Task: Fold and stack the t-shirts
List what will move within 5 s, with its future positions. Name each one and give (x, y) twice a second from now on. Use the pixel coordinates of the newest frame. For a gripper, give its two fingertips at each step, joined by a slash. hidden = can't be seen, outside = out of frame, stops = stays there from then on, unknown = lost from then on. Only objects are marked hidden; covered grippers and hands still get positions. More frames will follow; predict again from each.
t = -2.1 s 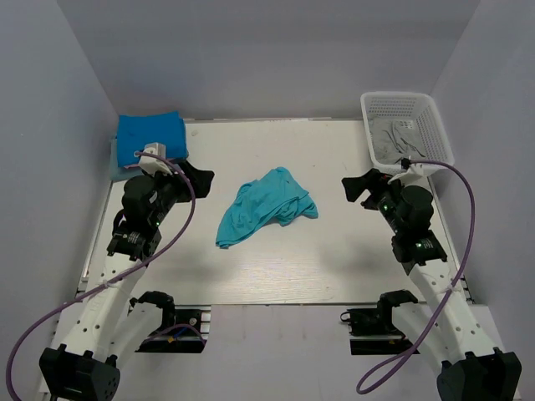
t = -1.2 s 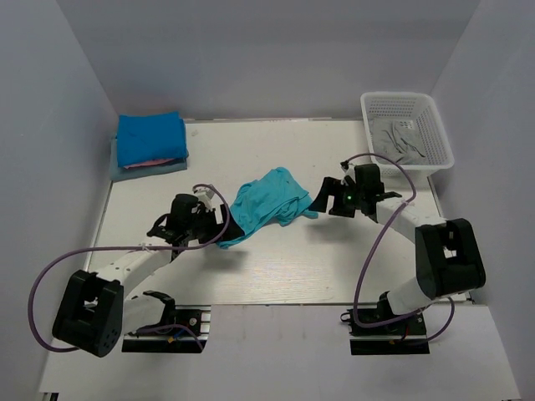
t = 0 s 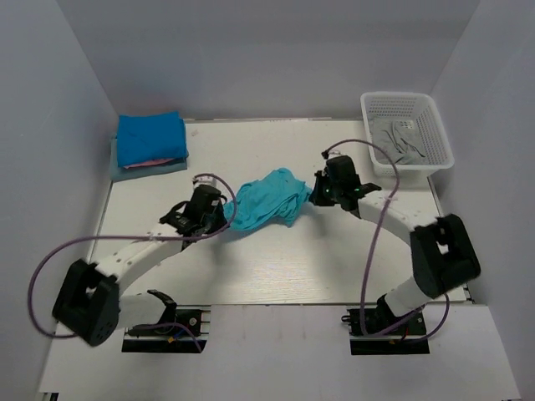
turquoise t-shirt: (267, 200) (287, 184) (293, 175) (293, 214) (284, 209) (283, 207) (283, 207) (283, 207) (283, 207) (280, 207) (271, 205)
robot's left gripper: (226, 222)/(226, 222) (194, 159)/(194, 159) (120, 165)/(120, 165) (176, 170)/(176, 170) (181, 204)/(204, 188) (175, 223)/(200, 208) (202, 211)/(227, 205) (214, 206)/(214, 206) (205, 205)/(218, 202) (210, 207)/(213, 207) (205, 196)/(205, 196)
robot's right gripper: (311, 198)/(311, 198) (349, 150)/(349, 150) (434, 132)/(434, 132) (358, 145)/(358, 145) (325, 179)/(350, 182) (314, 200)/(338, 199) (284, 239)/(306, 232) (281, 251)/(303, 242) (281, 253)/(303, 243) (282, 252)/(304, 242) (296, 242)/(296, 242)

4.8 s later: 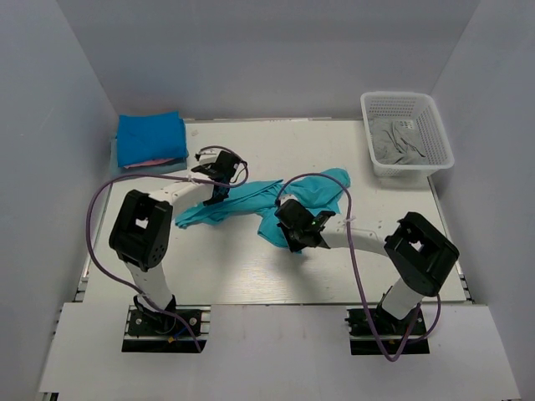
turquoise t-shirt: (278, 206) (261, 204) (292, 195) (284, 205) (287, 188) (281, 177) (279, 213) (274, 235) (270, 233) (272, 229) (271, 220)
robot's left gripper: (209, 200)/(209, 200) (195, 169)/(195, 169) (153, 148)/(153, 148) (135, 159)/(135, 159) (167, 155)/(167, 155) (92, 143)/(92, 143) (122, 137)/(122, 137) (179, 185)/(195, 174) (180, 189)/(203, 174) (196, 227)/(219, 215) (209, 186)/(231, 178)
robot's right gripper: (292, 244)/(292, 244) (316, 213)/(316, 213) (404, 157)/(404, 157) (421, 147)/(421, 147) (381, 139)/(381, 139) (492, 114)/(492, 114) (436, 103)/(436, 103) (328, 161)/(348, 161) (315, 170)/(342, 170) (304, 205)/(328, 204) (295, 224)/(318, 224)

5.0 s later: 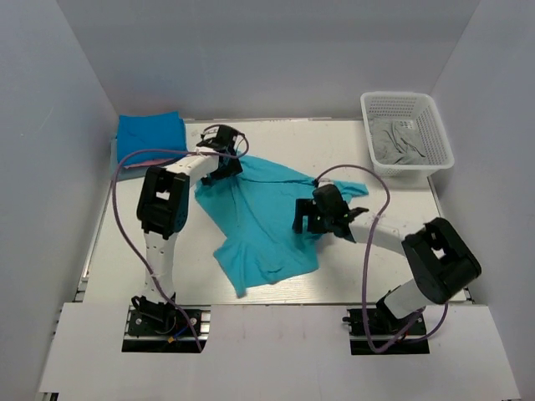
turquoise t-shirt: (271, 220) (263, 213) (262, 212) (262, 212) (262, 212) (262, 212) (261, 211) (264, 200) (287, 184) (304, 196) (328, 210)
robot's left gripper: (211, 183)/(233, 175) (226, 159)/(250, 156) (231, 224)/(258, 226) (238, 263)/(263, 276) (248, 261)/(267, 274) (258, 267)/(258, 267) (254, 261)/(254, 261) (254, 238)/(254, 238) (245, 173)/(245, 173) (211, 138)/(211, 138) (209, 138)/(209, 138)
robot's right gripper: (293, 228)/(315, 227) (287, 237)/(310, 232) (328, 222)/(355, 226) (341, 222)/(367, 228) (339, 222)/(364, 229) (331, 228)/(353, 235) (333, 228)/(337, 230) (338, 209)/(338, 209) (365, 138)/(365, 138) (443, 120)/(443, 120) (463, 121)/(463, 121)

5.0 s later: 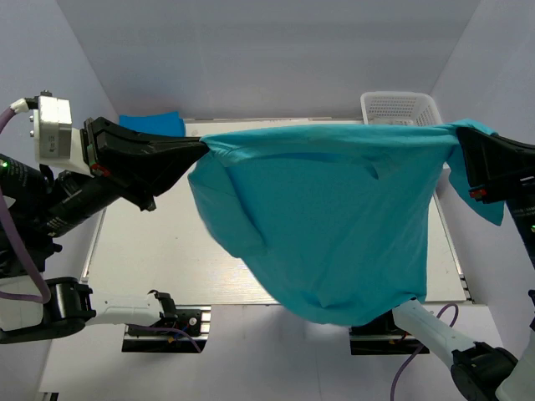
turquoise t-shirt: (328, 211) (319, 183) (323, 188) (319, 210) (306, 215) (295, 208) (293, 204) (293, 204) (290, 205) (275, 214) (267, 219)
robot's left gripper: (209, 138)/(209, 138) (214, 131)/(214, 131) (223, 139)/(223, 139) (233, 131)/(233, 131) (256, 139)/(256, 139) (233, 133)/(233, 133) (207, 116)/(232, 116) (228, 146)/(252, 148) (213, 182)/(236, 179) (181, 257)/(204, 242) (190, 246)/(213, 231)
robot's right gripper: (462, 121)/(462, 121) (453, 117)/(453, 117) (471, 128)/(471, 128) (452, 122)/(452, 122) (362, 131)/(362, 131) (330, 127)/(330, 127) (301, 126)/(323, 128) (312, 184)/(334, 187) (319, 226)/(341, 232) (316, 193)/(339, 199) (316, 166)/(339, 169)

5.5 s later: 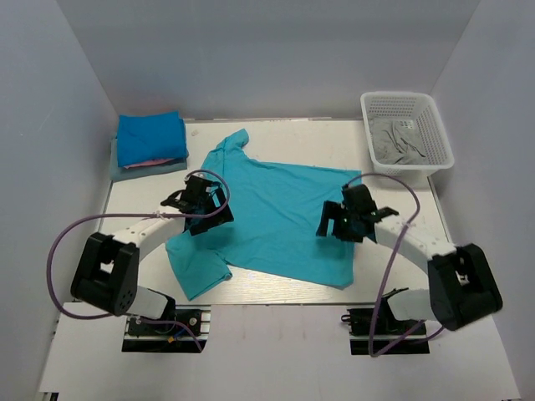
turquoise t-shirt: (266, 220) (267, 217) (275, 220) (276, 220) (276, 220) (275, 219) (266, 215) (262, 213) (262, 213) (263, 210) (264, 195)
robot's left gripper: (207, 229)/(231, 219) (220, 233)/(243, 224) (229, 237)/(255, 233) (216, 200)/(241, 197) (215, 195)/(219, 195) (201, 186)/(201, 186) (177, 182)/(179, 182) (157, 178)/(181, 174) (183, 172)/(207, 165) (199, 163)/(220, 156) (198, 150)/(219, 143)
robot's right gripper: (317, 233)/(340, 238) (326, 227)/(347, 236) (349, 217)/(372, 227) (325, 216)/(347, 219) (327, 221)/(350, 226) (331, 224)/(355, 228) (332, 225)/(356, 230) (334, 221)/(358, 226) (329, 194)/(352, 199) (317, 171)/(339, 176) (312, 154)/(333, 158)

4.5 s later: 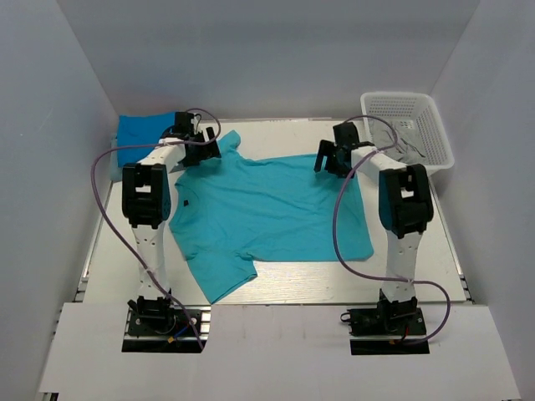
turquoise t-shirt: (262, 211) (264, 195) (264, 194) (264, 194) (264, 194) (264, 194) (264, 194) (264, 198) (264, 194) (268, 184) (269, 179)
robot's left gripper: (199, 163)/(220, 156) (198, 150)/(219, 143) (208, 232)/(232, 222) (212, 293)/(238, 286) (218, 283)/(229, 281) (224, 274)/(224, 274) (222, 278)/(222, 278) (222, 286)/(222, 286) (235, 242)/(235, 242) (218, 200)/(218, 200) (218, 165)/(218, 165)
robot's right gripper: (317, 171)/(339, 176) (312, 154)/(333, 158) (333, 198)/(355, 208) (348, 215)/(371, 227) (349, 222)/(372, 234) (353, 228)/(377, 240) (361, 223)/(368, 228) (361, 235)/(361, 235) (355, 219)/(355, 219) (355, 198)/(355, 198) (353, 181)/(353, 181)

